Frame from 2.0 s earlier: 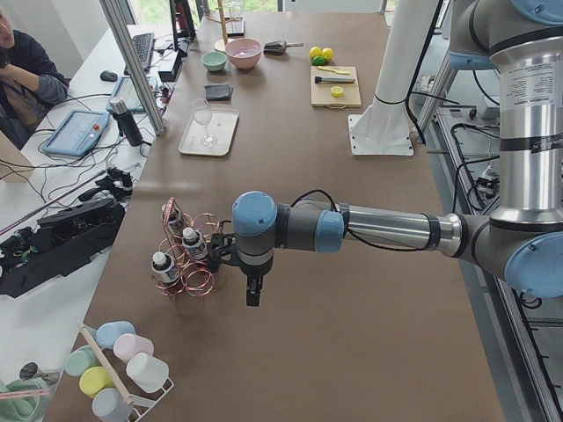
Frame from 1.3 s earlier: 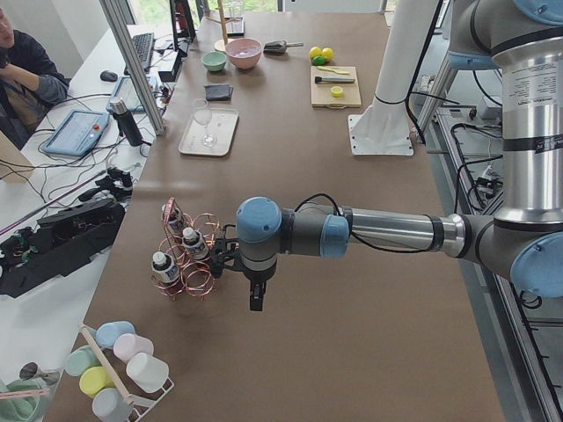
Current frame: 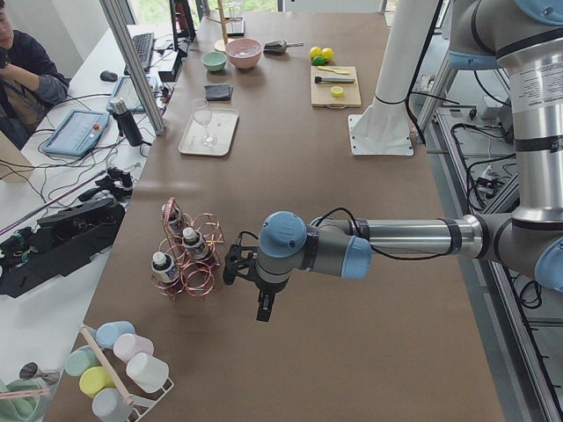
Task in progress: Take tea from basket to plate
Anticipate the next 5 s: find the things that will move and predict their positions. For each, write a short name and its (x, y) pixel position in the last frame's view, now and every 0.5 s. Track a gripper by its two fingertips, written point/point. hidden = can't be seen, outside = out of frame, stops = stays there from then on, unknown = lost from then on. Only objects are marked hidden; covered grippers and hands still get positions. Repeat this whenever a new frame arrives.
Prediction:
robot's left gripper: (262, 314)/(268, 281) (262, 313)/(268, 280) (264, 314)/(270, 281) (264, 314)/(269, 281) (261, 312)/(267, 279) (244, 299)/(253, 267) (202, 264)/(226, 239) (165, 235)/(202, 220) (142, 229)/(180, 226) (154, 217)/(187, 216) (155, 215)/(183, 215)

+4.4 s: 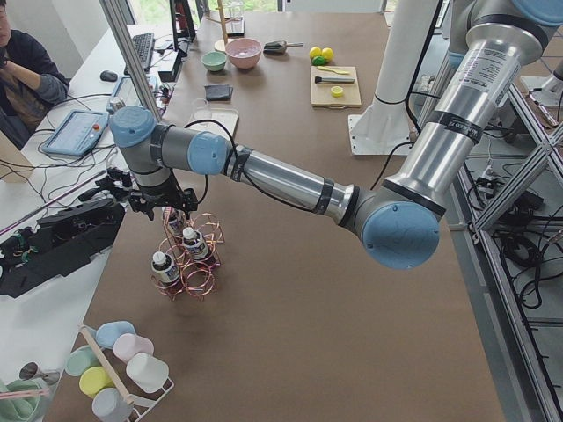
copper wire basket: (189, 252) (189, 252) (189, 252) (190, 251) (200, 226) (211, 200) (223, 174) (253, 141) (269, 128) (281, 121) (293, 114)
tea bottle with white cap: (176, 224) (176, 224) (176, 224) (177, 223) (188, 200) (199, 176) (213, 152) (242, 122) (258, 110) (270, 103) (281, 96)
tea bottle with white cap: (167, 273) (167, 273) (167, 273) (168, 271) (178, 244) (189, 217) (202, 190) (236, 155) (254, 141) (267, 133) (281, 125)
tea bottle with white cap: (198, 248) (198, 248) (198, 248) (199, 247) (210, 222) (221, 197) (234, 171) (262, 139) (277, 125) (289, 117) (301, 109)
robot's left gripper: (154, 218)/(187, 218) (154, 215)/(184, 215) (156, 216)/(182, 216) (167, 216)/(175, 216) (167, 191)/(175, 192) (178, 152)/(186, 153) (208, 118)/(216, 119) (240, 93)/(246, 94) (264, 81)/(270, 82) (281, 73)/(287, 73) (288, 73)/(293, 73)
robot's right gripper: outside outside (282, 2)/outside (276, 5)/outside (272, 9)/(265, 2) (273, 12)/(266, 5) (272, 27)/(266, 21) (274, 34)/(266, 30) (271, 35)/(260, 30) (274, 53)/(262, 47) (278, 63)/(265, 55)

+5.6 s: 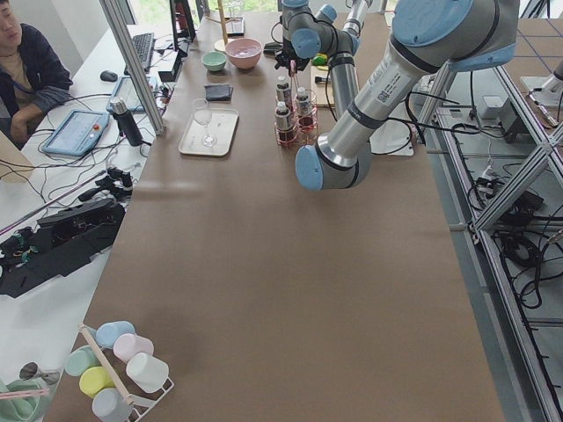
copper wire basket: (296, 113) (296, 113) (296, 113) (296, 113) (295, 112) (294, 112) (292, 112) (293, 112) (292, 111) (283, 108) (276, 112)
tea bottle with white cap: (285, 96) (285, 96) (285, 96) (285, 95) (283, 93) (278, 86) (272, 80) (262, 67) (247, 61) (222, 74) (209, 87)
tea bottle with white cap: (284, 124) (284, 124) (284, 124) (284, 124) (284, 124) (285, 124) (285, 125) (283, 124) (280, 123) (272, 121) (265, 126)
tea bottle with white cap: (304, 109) (304, 109) (304, 109) (304, 109) (304, 109) (301, 107) (299, 106) (301, 107) (300, 108) (292, 107) (285, 109)
robot's left gripper: (290, 74)/(295, 74) (290, 74)/(295, 74) (290, 74)/(295, 74) (290, 74)/(295, 74) (290, 74)/(295, 74) (290, 74)/(295, 74) (290, 74)/(295, 74) (290, 74)/(295, 74) (288, 74)/(293, 74) (282, 73)/(287, 73) (268, 73)/(273, 73)
robot's right gripper: (288, 74)/(275, 66) (292, 78)/(279, 71) (290, 80)/(276, 72) (285, 83)/(275, 76) (280, 80)/(275, 76) (279, 72)/(273, 68) (271, 57)/(266, 54) (264, 40)/(259, 36) (242, 36)/(238, 32) (216, 52)/(213, 48) (201, 68)/(199, 63)

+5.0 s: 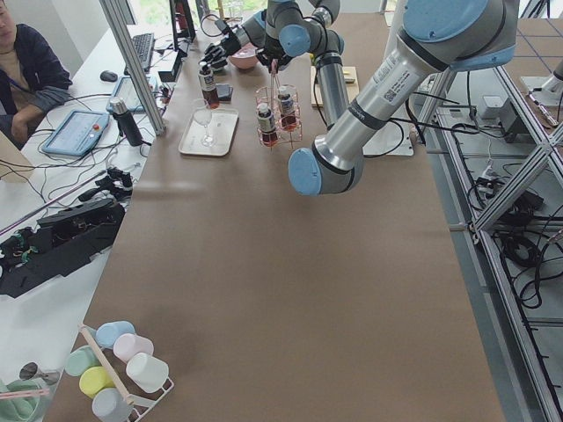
copper wire basket: (278, 111) (257, 127) (238, 149) (223, 179) (208, 209) (197, 233) (193, 248) (190, 257) stops
tea bottle with white cap: (208, 86) (212, 95) (215, 100) hidden hidden hidden (216, 103) stops
tea bottle with white cap: (267, 125) (245, 142) (224, 165) (205, 196) (186, 227) (173, 251) (168, 266) (166, 275) stops
tea bottle with white cap: (287, 108) (265, 123) (247, 145) (232, 174) (217, 204) (207, 227) (201, 241) (199, 250) stops
robot's left gripper: (270, 73)/(275, 73) (248, 79)/(254, 79) (222, 106)/(229, 107) (199, 136)/(206, 138) (181, 168)/(189, 169) (173, 193)/(181, 194) (165, 216)/(173, 217) (162, 227)/(170, 227) (162, 225)/(170, 225) (162, 220)/(170, 221) (162, 219)/(170, 219)
robot's right gripper: (202, 66)/(199, 62) (205, 77)/(202, 72) (208, 82)/(206, 78) (211, 84)/(206, 76) (214, 84)/(207, 73) (223, 70)/(215, 59) (236, 58)/(233, 48) (248, 40)/(249, 29) (270, 7)/outside outside (288, 5)/outside

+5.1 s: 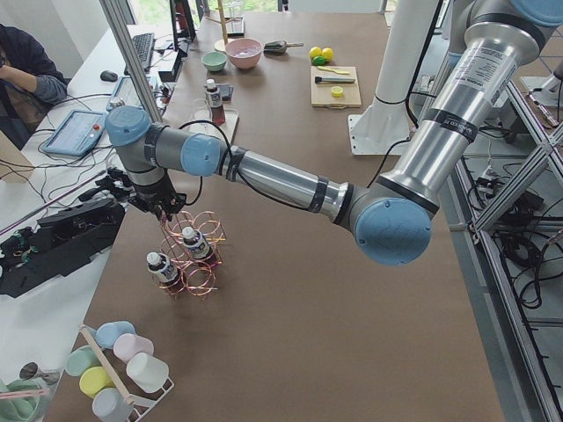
robot's left gripper: (162, 219)/(170, 219) (160, 218)/(172, 219) (145, 211)/(180, 212) (164, 219)/(197, 202) (204, 252)/(218, 222) (233, 285)/(241, 253) (250, 298)/(252, 266) (263, 302)/(264, 270) (269, 311)/(272, 279) stops

